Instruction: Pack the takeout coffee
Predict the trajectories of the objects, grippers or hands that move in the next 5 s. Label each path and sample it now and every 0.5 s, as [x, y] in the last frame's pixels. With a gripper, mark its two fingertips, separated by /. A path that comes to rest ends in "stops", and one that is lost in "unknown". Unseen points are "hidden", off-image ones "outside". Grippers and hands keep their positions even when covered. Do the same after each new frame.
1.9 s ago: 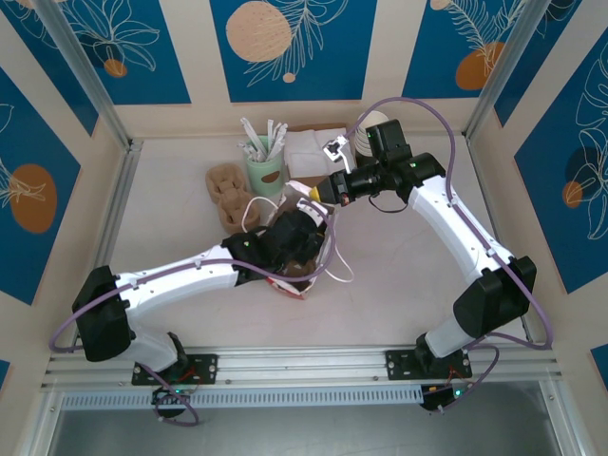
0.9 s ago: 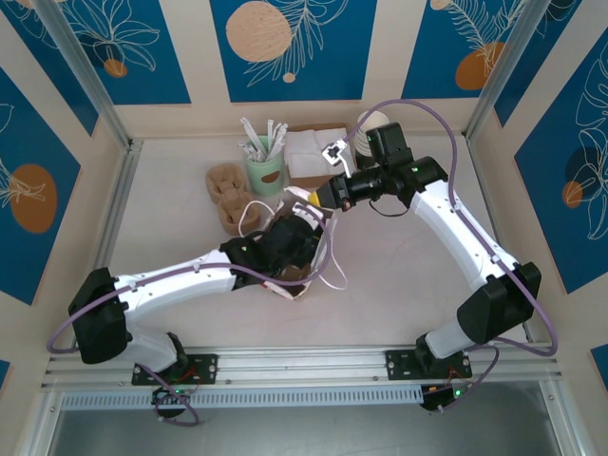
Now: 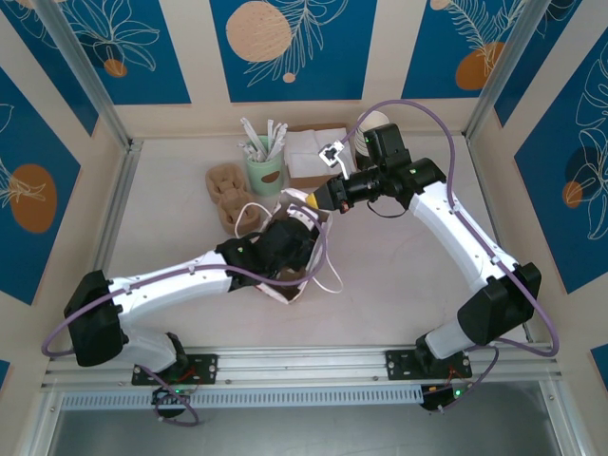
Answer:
red paper bag with white handles: [295, 247] [295, 249] [299, 251] [302, 251] [307, 248] [310, 245] [313, 243] [315, 241] [317, 240] stops
green coffee cup with black lid: hidden hidden hidden [306, 245] [311, 243] [314, 241] [317, 238] [319, 237] [321, 235] [323, 233] [323, 230]
brown pulp cup carrier: [296, 263] [297, 264] [300, 264] [304, 263] [308, 260] [311, 258] [314, 255] [315, 254] [317, 252] [318, 250] [318, 247]
robot's left gripper: [290, 230]/[309, 241] [293, 232]/[312, 244] [299, 232]/[317, 244] [303, 230]/[321, 240] [310, 225]/[327, 234] [314, 222]/[331, 232] [316, 221]/[333, 230] [319, 217]/[336, 227] [318, 216]/[338, 226] [313, 213]/[342, 226] [310, 214]/[341, 227]
robot's right gripper: [308, 201]/[308, 201] [309, 204]/[309, 204] [317, 199]/[319, 198] [342, 177]/[349, 175] [359, 175]/[366, 173] [363, 182]/[372, 182] [370, 191]/[379, 197] [356, 198]/[365, 206] [357, 204]/[358, 204] stops

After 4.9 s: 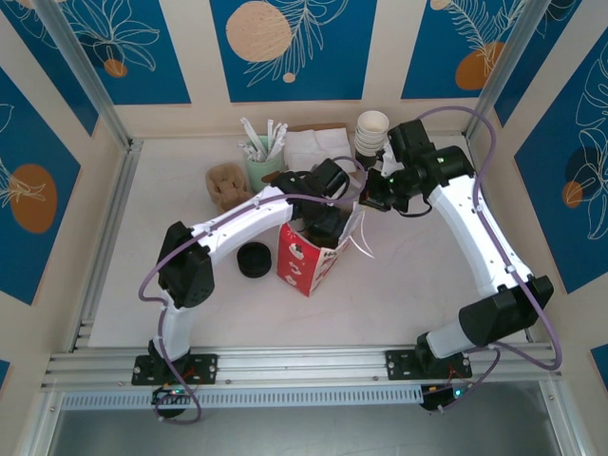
robot's left gripper: [311, 214]/[342, 227] [307, 211]/[340, 224] [307, 206]/[340, 218] [312, 204]/[345, 218] [313, 205]/[345, 219] [313, 206]/[345, 220] [316, 200]/[348, 215] [321, 194]/[351, 207] [308, 168]/[338, 178] [271, 156]/[302, 159] [263, 154]/[294, 157]
robot's right gripper: [362, 203]/[363, 203] [360, 200]/[361, 201] [359, 194]/[360, 194] [357, 191]/[358, 191] [356, 193]/[357, 193] [356, 195]/[357, 196] [357, 200]/[358, 200] [361, 199]/[362, 200] [360, 198]/[361, 199] [355, 204]/[355, 204] [354, 202]/[354, 202]

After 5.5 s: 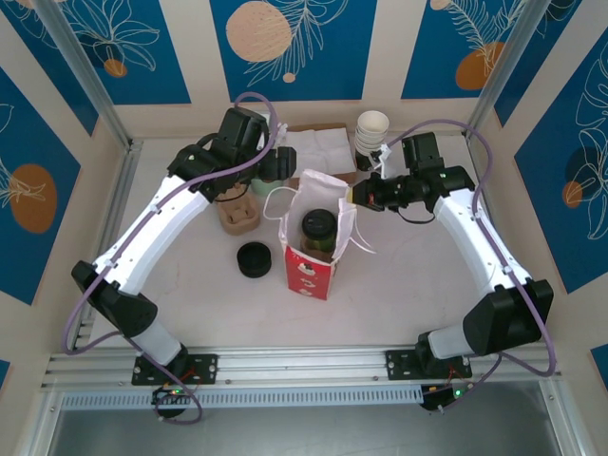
robot's left gripper: [255, 158]/[287, 159] [247, 152]/[281, 152] [224, 134]/[259, 130] [191, 141]/[225, 131] [199, 150]/[229, 137] [215, 118]/[240, 109] [217, 129]/[238, 121] [225, 147]/[241, 144] [230, 124]/[240, 121] [237, 129]/[246, 126] [241, 128]/[244, 127]
robot's right gripper: [349, 199]/[349, 199] [344, 190]/[347, 192] [355, 162]/[365, 166] [366, 144]/[376, 149] [359, 132]/[369, 139] [347, 109]/[355, 115] [350, 138]/[358, 144] [359, 171]/[367, 175] [356, 156]/[364, 159] stops

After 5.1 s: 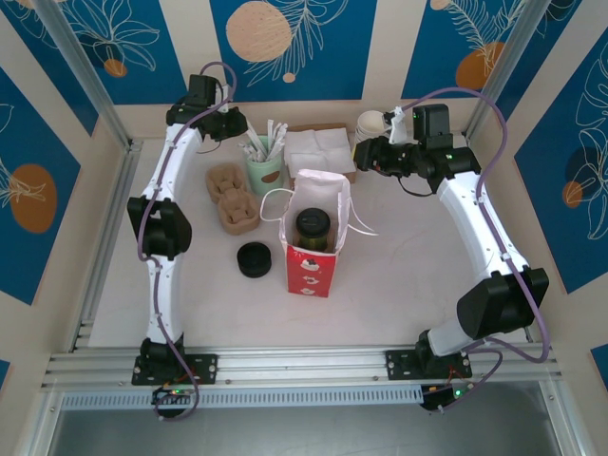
white paper-wrapped straw: [258, 144] [256, 141] [251, 128] [247, 108] [258, 108] [280, 156] [302, 203] [303, 224] [300, 236] [299, 242] [297, 241]
robot's left gripper: [241, 128]/[244, 127] [240, 121]/[241, 121] [234, 103]/[234, 103] [227, 81]/[227, 81] [240, 81]/[240, 81] [271, 123]/[271, 123] [288, 174]/[288, 174] [290, 204]/[294, 208] [278, 194]/[291, 202] [279, 203]/[294, 209] [282, 202]/[286, 204]
robot's right gripper: [352, 155]/[360, 158] [354, 159]/[361, 162] [355, 158]/[362, 161] [358, 161]/[366, 163] [362, 161]/[369, 164] [361, 162]/[369, 165] [362, 164]/[369, 167] [361, 162]/[369, 165] [361, 162]/[369, 165] [341, 142]/[350, 146] [315, 132]/[328, 133]

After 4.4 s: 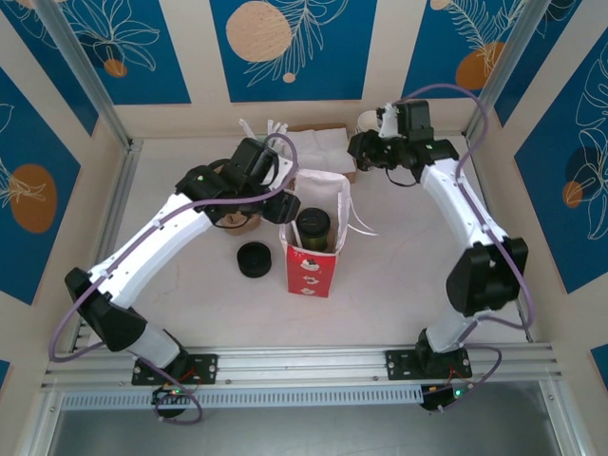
red paper bag with white handles: [314, 234] [311, 235] [307, 235] [298, 237] [296, 237] [294, 237] stops
green coffee cup with black lid: [313, 229] [312, 229] [309, 229] [302, 231] [299, 231] [296, 231] [293, 231] stops
brown pulp cup carrier: [314, 247] [312, 247] [309, 247] [299, 249] [297, 249] [295, 249] [291, 249] stops
white paper-wrapped straw: [299, 242] [297, 241] [294, 237] [286, 240] [284, 242] [281, 242] [278, 243] stops
white paper napkin: [318, 153] [318, 153] [318, 153] [318, 153] [318, 153] [318, 153] [316, 153] [314, 150] [314, 122] [309, 97] [291, 128]
robot's left gripper: [279, 202]/[294, 209] [282, 202]/[288, 205] [278, 205]/[280, 206] [272, 205]/[273, 205] [269, 207]/[269, 207] [267, 207]/[267, 207] [266, 208]/[266, 208] [266, 210]/[266, 210] [267, 207]/[268, 208] [266, 204]/[273, 205] [250, 193]/[266, 195]
robot's right gripper: [349, 148]/[357, 151] [318, 130]/[329, 131] [306, 135]/[320, 134] [308, 143]/[323, 141] [310, 151]/[326, 148] [311, 156]/[329, 152] [316, 154]/[327, 152] [322, 150]/[322, 150] [326, 113]/[327, 113] [331, 86]/[331, 86] [305, 124]/[305, 124]

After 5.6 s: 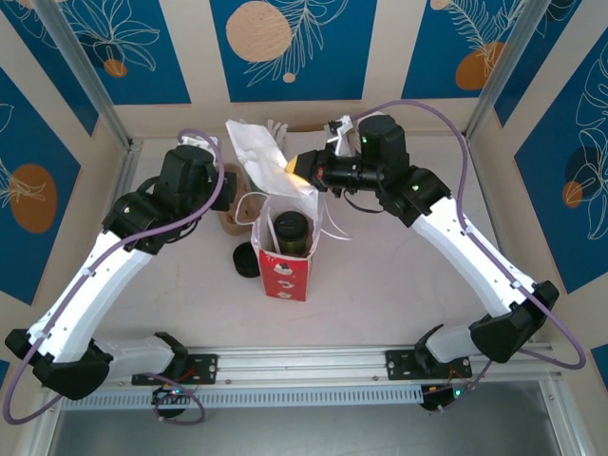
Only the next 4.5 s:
white paper napkin: [271, 165] [279, 193] [285, 204] [288, 208] [289, 214] [289, 221] [290, 228] stops
robot's left gripper: [208, 176]/[227, 178] [203, 175]/[223, 176] [204, 176]/[224, 178] [205, 180]/[224, 182] [205, 182]/[225, 184] [207, 186]/[227, 188] [183, 179]/[224, 180] [160, 207]/[199, 201] [160, 233]/[194, 226] [173, 221]/[207, 219]
robot's right gripper: [289, 168]/[289, 168] [294, 197]/[295, 198] [296, 212]/[297, 212] [304, 215]/[305, 215] [302, 216]/[305, 215] [292, 192]/[304, 191] [339, 161]/[359, 161] [414, 193]/[448, 206] [397, 215]/[428, 221] [388, 213]/[419, 214]

